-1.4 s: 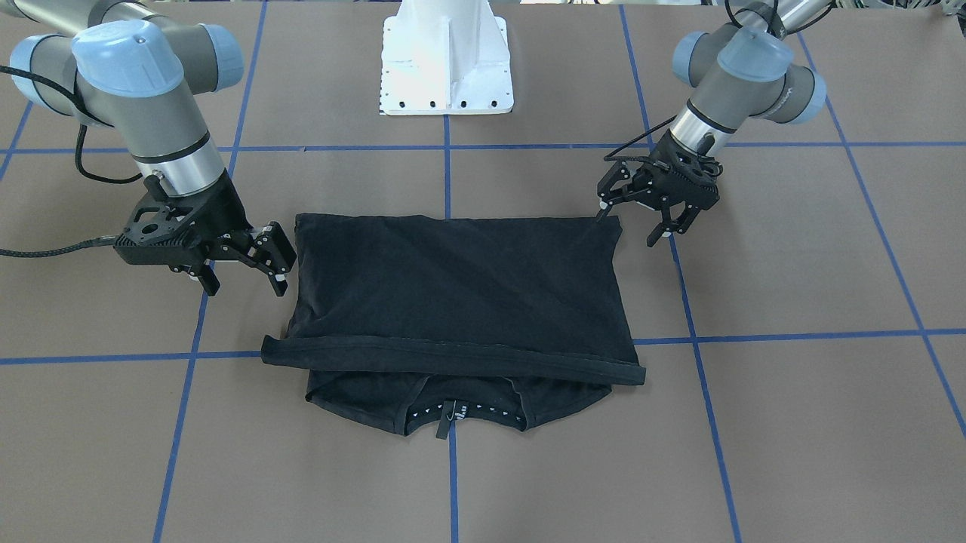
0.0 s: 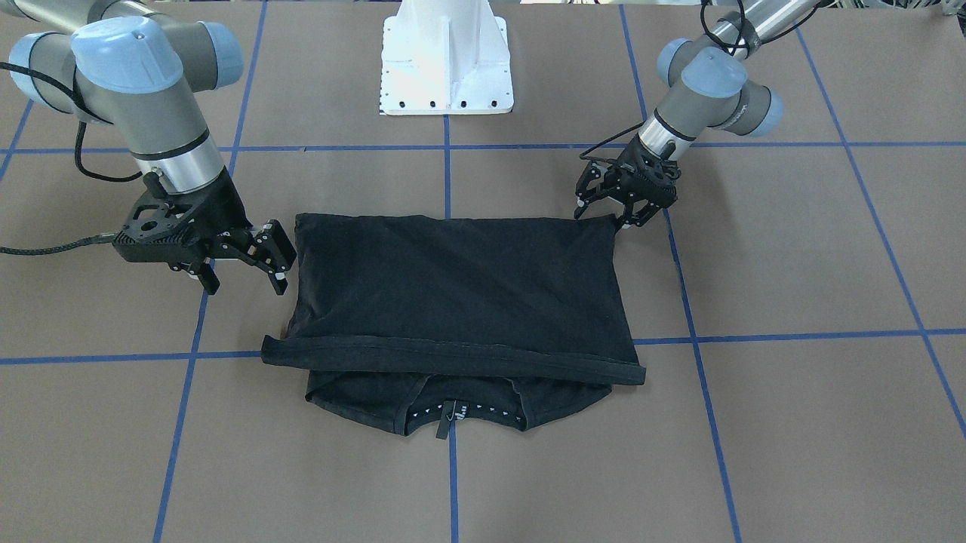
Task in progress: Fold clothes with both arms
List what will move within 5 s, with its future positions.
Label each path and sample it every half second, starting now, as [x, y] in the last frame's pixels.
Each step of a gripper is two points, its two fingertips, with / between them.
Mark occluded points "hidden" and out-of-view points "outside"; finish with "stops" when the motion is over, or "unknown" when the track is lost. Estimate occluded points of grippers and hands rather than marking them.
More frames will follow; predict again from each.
black T-shirt: [457, 315] [469, 322] [481, 328] [500, 350] [525, 384] [535, 389] [545, 394] stops
robot's left gripper: [608, 234]/[576, 218] [594, 229]/[589, 226] [610, 242]/[609, 241] [676, 324]/[674, 323] [703, 440]/[700, 439] [732, 476]/[723, 473] [791, 440]/[741, 414] [809, 417]/[747, 385] stops
robot's right gripper: [282, 291]/[219, 291] [282, 291]/[220, 291] [284, 290]/[222, 291] [287, 289]/[225, 290] [289, 287]/[227, 288] [304, 282]/[243, 283] [355, 283]/[297, 281] [412, 310]/[362, 300] [416, 320]/[373, 311] [421, 311]/[380, 302] [417, 313]/[380, 305]

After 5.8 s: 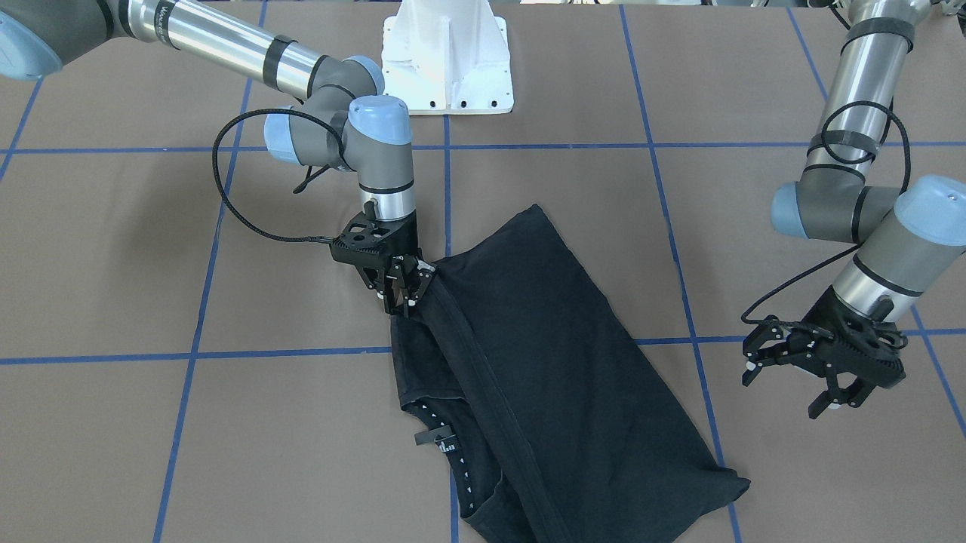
black T-shirt: [548, 395] [546, 394] [536, 384] [514, 360] [498, 342] stops
robot's right gripper: [409, 316]/[392, 311] [406, 310]/[404, 310] [389, 280]/[389, 280] [396, 215]/[396, 215] [399, 200]/[398, 200] [407, 206]/[384, 206] [426, 227]/[372, 226] [454, 266]/[400, 259] [445, 269]/[393, 260] [457, 266]/[409, 261] [450, 256]/[406, 252]

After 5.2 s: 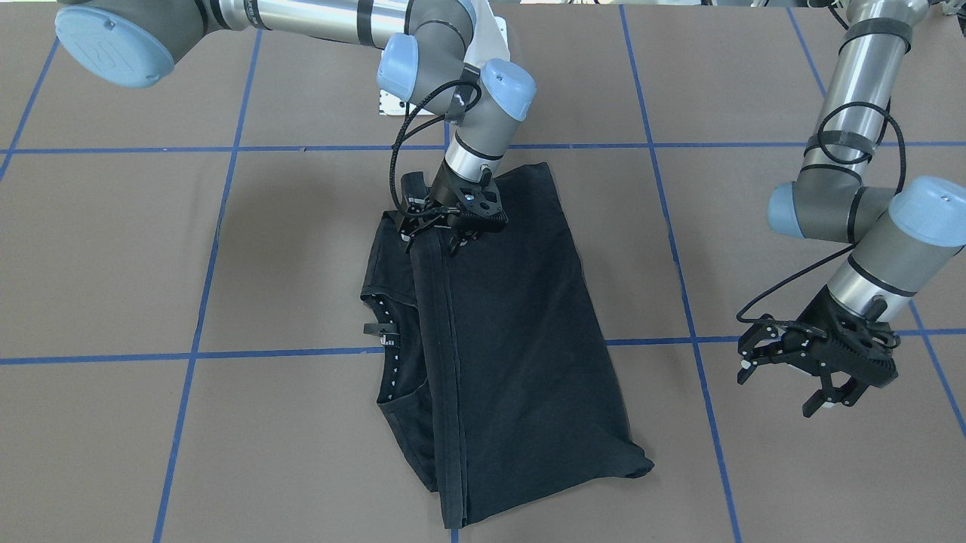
black T-shirt: [498, 342] [498, 342] [498, 342] [498, 342] [497, 342] [495, 341] [495, 341] [495, 341] [495, 341] [489, 333] [482, 326]
robot's right gripper: [448, 253]/[406, 250] [440, 248]/[403, 246] [424, 245]/[397, 246] [350, 236]/[324, 237] [367, 228]/[338, 230] [414, 203]/[384, 208] [416, 190]/[394, 195] [403, 197]/[385, 201] [398, 198]/[384, 202] [386, 202]/[386, 202] [360, 187]/[360, 187]

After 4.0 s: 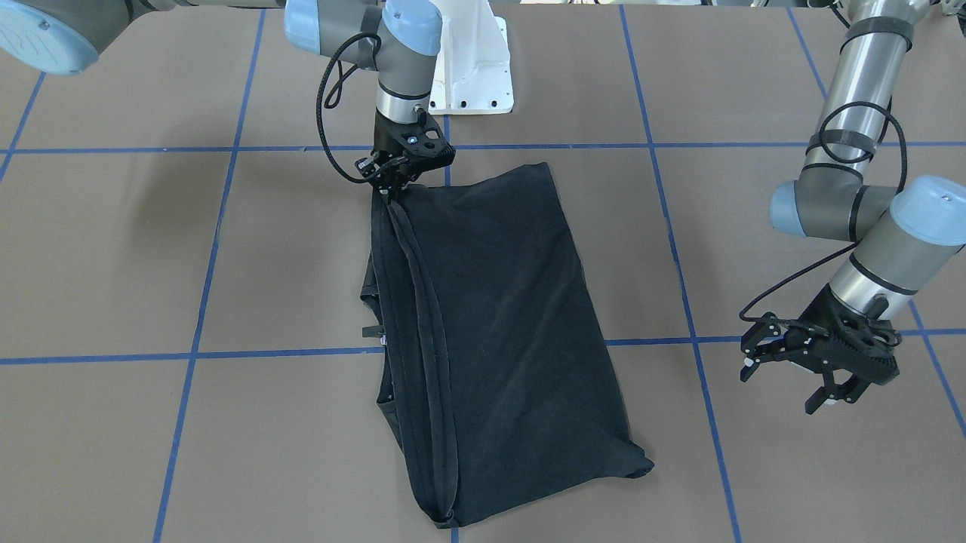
black T-shirt: [495, 341] [488, 333] [481, 325] [475, 318] stops
robot's left gripper: [804, 409]/[744, 379] [804, 409]/[744, 379] [804, 409]/[744, 379] [804, 409]/[744, 379] [800, 407]/[740, 377] [797, 402]/[737, 374] [796, 399]/[736, 371] [796, 399]/[736, 371] [796, 399]/[737, 372] [796, 399]/[736, 371] [738, 360]/[684, 335]
robot's right gripper: [397, 199]/[385, 202] [385, 202]/[385, 202] [360, 185]/[360, 185] [369, 171]/[367, 171] [382, 192]/[351, 192] [392, 226]/[336, 226] [408, 275]/[354, 273] [399, 285]/[346, 283] [383, 295]/[330, 294] [343, 306]/[286, 307] [356, 274]/[296, 277]

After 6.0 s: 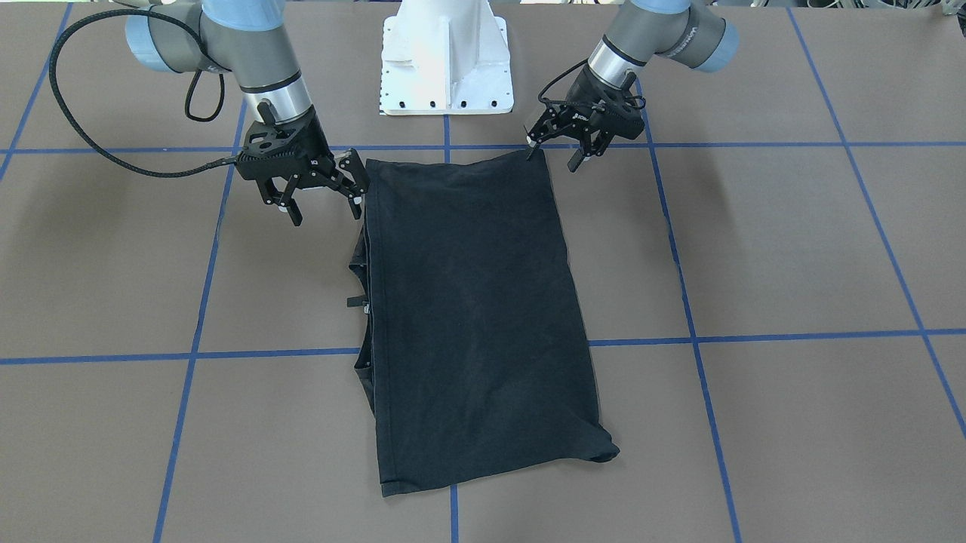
robot's left gripper: [568, 171]/[528, 160] [564, 167]/[525, 159] [551, 158]/[516, 151] [542, 158]/[518, 153] [541, 159]/[515, 154] [547, 165]/[518, 161] [545, 166]/[519, 162] [531, 166]/[530, 165] stops
robot's right gripper: [357, 217]/[303, 224] [360, 213]/[305, 220] [359, 213]/[305, 220] [360, 211]/[306, 219] [360, 211]/[306, 218] [360, 211]/[306, 218] [360, 211]/[305, 219] [362, 210]/[308, 217] [382, 203]/[333, 205] [399, 218]/[353, 216] [395, 232]/[348, 230]

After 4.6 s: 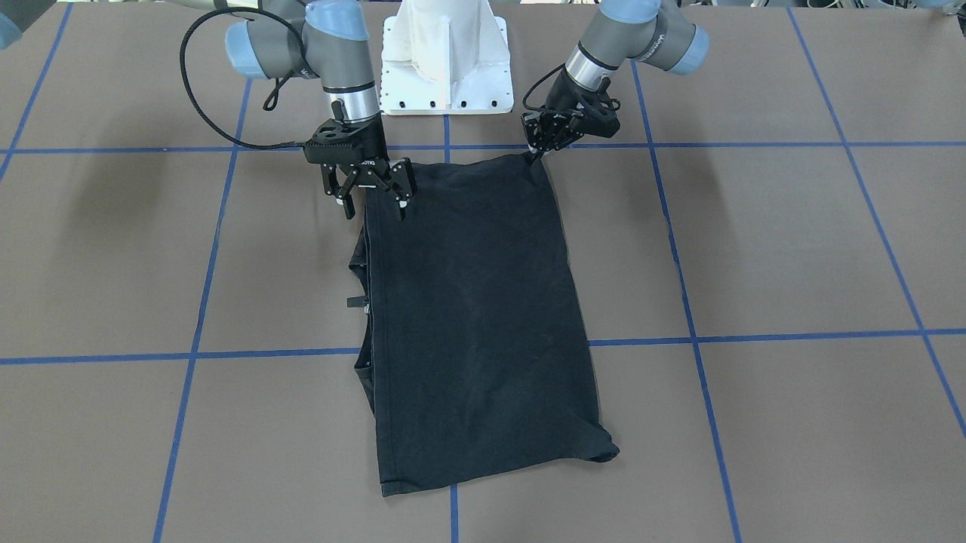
black T-shirt: [475, 318] [475, 318] [475, 318] [475, 318] [475, 317] [475, 315] [475, 313] [467, 293] [455, 264] [452, 278] [450, 296]
robot's left gripper: [530, 164]/[530, 164] [530, 163]/[529, 163] [529, 163]/[528, 163] [528, 162]/[527, 162] [528, 162]/[527, 162] [527, 161]/[527, 161] [525, 157]/[525, 157] [527, 134]/[527, 134] [529, 109]/[529, 109] [525, 141]/[524, 141] [537, 196]/[536, 196]
robot's right gripper: [400, 221]/[354, 219] [393, 234]/[347, 233] [388, 238]/[346, 238] [384, 244]/[345, 242] [383, 245]/[358, 244] [374, 245]/[372, 245] [381, 234]/[379, 234] [383, 195]/[381, 195] [382, 169]/[379, 169] [369, 189]/[367, 189] [367, 227]/[365, 227]

